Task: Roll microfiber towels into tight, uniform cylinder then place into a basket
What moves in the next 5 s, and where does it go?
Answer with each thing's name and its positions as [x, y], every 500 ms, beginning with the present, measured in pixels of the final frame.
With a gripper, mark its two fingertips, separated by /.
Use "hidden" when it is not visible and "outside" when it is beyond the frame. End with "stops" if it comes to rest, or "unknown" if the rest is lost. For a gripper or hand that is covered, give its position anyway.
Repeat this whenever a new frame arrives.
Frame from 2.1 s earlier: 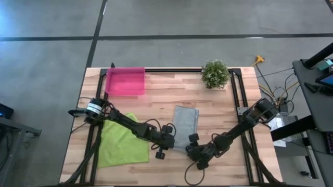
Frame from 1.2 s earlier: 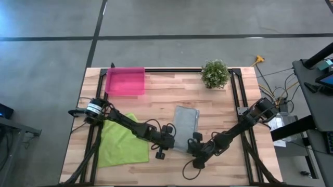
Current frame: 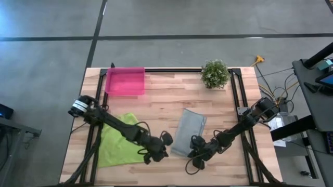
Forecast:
robot's left gripper: [169, 155]/[169, 155] [173, 152]/[168, 155] [175, 151]/[170, 154] [176, 150]/[171, 153] [176, 148]/[172, 151] [175, 149]/[171, 151] [176, 144]/[174, 146] [172, 145]/[170, 147] [172, 153]/[170, 154] [175, 152]/[173, 154] [174, 146]/[172, 148]

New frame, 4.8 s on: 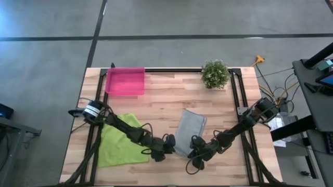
robot's left gripper: [175, 150]/[173, 152] [172, 146]/[169, 148] [171, 146]/[168, 148] [169, 145]/[167, 148] [178, 155]/[175, 157] [181, 148]/[179, 151] stops
robot's right gripper: [188, 157]/[188, 157] [188, 157]/[188, 157] [188, 157]/[188, 157] [188, 158]/[188, 155] [188, 156]/[188, 155] [188, 156]/[188, 155] [188, 157]/[188, 155] [188, 156]/[189, 153] [190, 156]/[190, 152] [194, 158]/[193, 154] [198, 163]/[196, 159]

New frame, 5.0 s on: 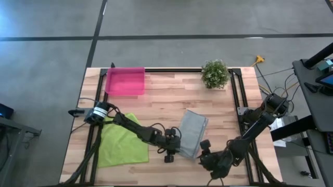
robot's right gripper: [198, 163]/[196, 159] [194, 163]/[191, 159] [191, 155]/[190, 152] [194, 157]/[193, 154] [194, 157]/[193, 155] [191, 163]/[190, 160] [189, 160]/[188, 158] [187, 157]/[186, 157] [187, 156]/[187, 155] [188, 157]/[187, 156] [188, 158]/[188, 158]

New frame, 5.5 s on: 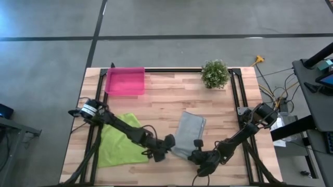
robot's left gripper: [171, 150]/[168, 151] [175, 150]/[173, 151] [172, 148]/[170, 148] [176, 147]/[173, 148] [175, 147]/[173, 148] [174, 150]/[171, 151] [176, 149]/[171, 150] [179, 150]/[173, 150] [177, 151]/[174, 151] [176, 152]/[173, 153] [174, 153]/[174, 153]

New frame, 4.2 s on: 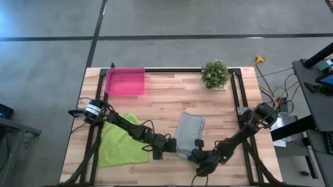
gray microfiber towel: [189, 136] [189, 136] [188, 136] [189, 136] [188, 136] [188, 136] [187, 136] [187, 136] [185, 136] [182, 137] [180, 138]
robot's left gripper: [176, 152]/[174, 152] [175, 153]/[173, 154] [175, 151]/[175, 151] [175, 150]/[175, 150] [178, 151]/[178, 151] [177, 151]/[177, 151] [176, 150]/[176, 150] [176, 149]/[176, 149] [175, 152]/[175, 152] [172, 157]/[172, 157] [168, 157]/[168, 157]
robot's right gripper: [189, 159]/[189, 158] [189, 159]/[189, 158] [189, 159]/[189, 158] [189, 156]/[189, 154] [190, 157]/[190, 152] [190, 156]/[190, 150] [189, 158]/[189, 153] [188, 159]/[189, 153] [189, 156]/[189, 155] [188, 156]/[188, 155] [185, 154]/[185, 154]

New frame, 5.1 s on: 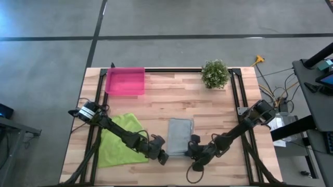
robot's left gripper: [167, 157]/[167, 157] [166, 157]/[166, 157] [166, 157]/[166, 157] [162, 157]/[162, 162] [165, 149]/[164, 156] [172, 154]/[169, 160] [175, 152]/[173, 158] [172, 153]/[169, 159] [172, 153]/[170, 159] [172, 152]/[170, 158] [175, 156]/[175, 158]

